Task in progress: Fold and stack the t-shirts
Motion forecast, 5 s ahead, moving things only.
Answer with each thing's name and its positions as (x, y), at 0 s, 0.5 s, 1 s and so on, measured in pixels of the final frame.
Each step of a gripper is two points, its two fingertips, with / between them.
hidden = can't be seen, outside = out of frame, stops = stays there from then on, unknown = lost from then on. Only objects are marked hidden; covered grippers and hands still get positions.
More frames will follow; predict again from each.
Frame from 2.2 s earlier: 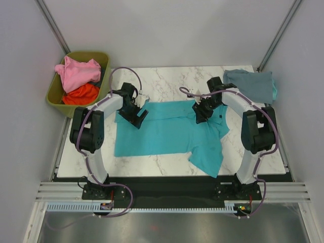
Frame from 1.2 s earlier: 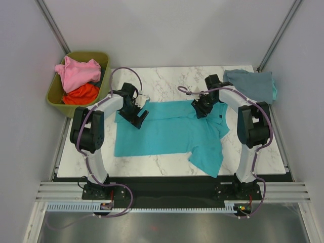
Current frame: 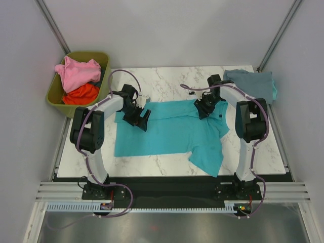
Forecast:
teal t-shirt: (174, 131) (174, 131) (174, 131) (174, 131) (174, 132) (174, 132) (174, 132) (174, 130) (175, 123) stops
robot's left gripper: (135, 125)/(146, 130) (135, 125)/(146, 130) (135, 125)/(146, 130) (135, 125)/(146, 130) (135, 125)/(146, 130) (135, 125)/(146, 130) (132, 103)/(144, 108) (128, 106)/(140, 109) (127, 97)/(139, 100) (124, 86)/(137, 90) (127, 118)/(139, 120)
robot's right gripper: (200, 119)/(202, 115) (200, 116)/(203, 113) (198, 119)/(200, 116) (199, 116)/(199, 116) (198, 119)/(198, 119) (193, 128)/(195, 125) (198, 104)/(201, 103) (203, 105)/(206, 104) (208, 98)/(211, 97) (209, 97)/(213, 96) (210, 100)/(214, 98)

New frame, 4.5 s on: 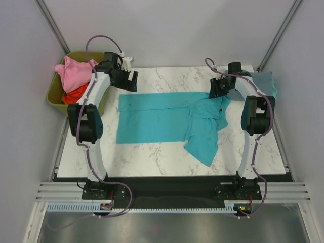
robot's left gripper: (124, 87)/(137, 91) (127, 118)/(139, 120) (129, 123)/(141, 124) (126, 123)/(138, 123) (118, 122)/(131, 123) (113, 122)/(127, 123) (113, 122)/(127, 123) (113, 121)/(127, 122) (119, 98)/(134, 102) (127, 120)/(140, 127) (126, 121)/(139, 129)
robot's right gripper: (209, 98)/(212, 96) (210, 100)/(214, 98) (213, 99)/(217, 98) (216, 99)/(220, 98) (214, 99)/(218, 98) (213, 95)/(217, 95) (213, 96)/(217, 95) (213, 94)/(217, 93) (214, 98)/(225, 90) (200, 138)/(205, 124) (198, 135)/(202, 124)

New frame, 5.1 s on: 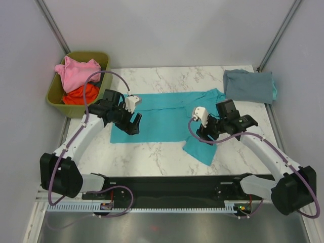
robot's left gripper: (128, 124)/(138, 132) (121, 129)/(132, 138) (119, 128)/(130, 136) (119, 128)/(130, 137) (115, 134)/(127, 142) (110, 137)/(121, 143) (108, 138)/(117, 142) (110, 141)/(115, 143) (113, 143)/(113, 143) (111, 130)/(111, 130) (110, 126)/(110, 126)
robot's right gripper: (199, 140)/(203, 129) (206, 159)/(205, 146) (206, 165)/(203, 152) (209, 169)/(206, 158) (208, 164)/(208, 164) (208, 161)/(208, 161) (207, 161)/(207, 161) (207, 160)/(207, 160) (208, 158)/(208, 158) (211, 129)/(211, 129) (211, 108)/(211, 108)

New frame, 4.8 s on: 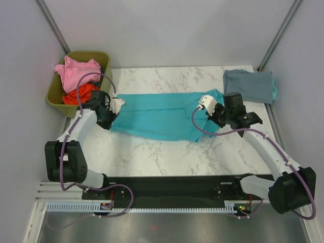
teal t-shirt: (170, 115) (170, 112) (171, 109) (171, 107) stops
robot's left gripper: (110, 127)/(110, 127) (111, 118)/(111, 118) (114, 107)/(114, 107) (117, 101)/(117, 101) (116, 101)/(116, 101) (113, 99)/(113, 99) (112, 99)/(112, 99) (113, 90)/(113, 90) (112, 93)/(122, 96) (112, 104)/(120, 106) (114, 111)/(121, 113)
robot's right gripper: (212, 118)/(212, 118) (210, 102)/(210, 102) (209, 93)/(209, 93) (206, 88)/(206, 88) (209, 86)/(209, 86) (211, 83)/(211, 83) (214, 83)/(214, 83) (210, 86)/(210, 86) (207, 84)/(213, 78) (207, 88)/(214, 84) (206, 99)/(213, 95)

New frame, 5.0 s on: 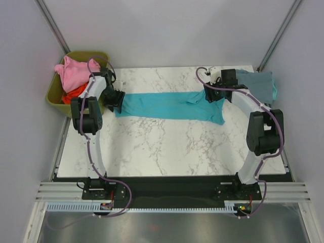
teal t-shirt: (173, 105) (173, 107) (173, 107) (173, 107) (173, 107) (173, 107) (173, 107) (173, 108) (173, 108) (173, 110) (173, 112)
robot's left gripper: (114, 111)/(121, 113) (117, 116)/(117, 116) (117, 120)/(117, 120) (117, 121)/(117, 121) (116, 120)/(116, 120) (116, 120)/(116, 120) (116, 120)/(116, 120) (117, 120)/(117, 120) (118, 120)/(118, 120) (115, 122)/(115, 122) (113, 121)/(113, 121)
robot's right gripper: (206, 99)/(213, 95) (215, 104)/(222, 102) (218, 112)/(225, 110) (220, 120)/(224, 119) (221, 122)/(223, 121) (223, 122)/(225, 121) (220, 118)/(222, 119) (219, 120)/(221, 120) (219, 123)/(219, 123) (224, 124)/(224, 124) (225, 125)/(225, 125)

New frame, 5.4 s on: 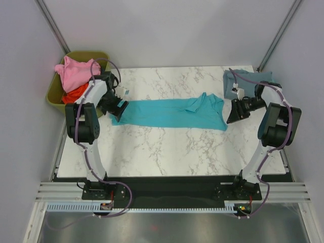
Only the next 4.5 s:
robot's left gripper: (106, 114)/(118, 121) (117, 106)/(129, 112) (127, 112)/(139, 117) (128, 113)/(139, 118) (128, 113)/(139, 118) (128, 114)/(139, 119) (125, 107)/(138, 112) (132, 105)/(143, 108) (130, 108)/(141, 111) (124, 110)/(136, 112)
robot's right gripper: (227, 122)/(230, 121) (221, 104)/(225, 103) (196, 107)/(199, 106) (195, 110)/(198, 109) (193, 107)/(193, 107) (190, 96)/(192, 95) (193, 99)/(199, 98) (200, 95)/(205, 97) (199, 100)/(204, 102) (203, 99)/(209, 101)

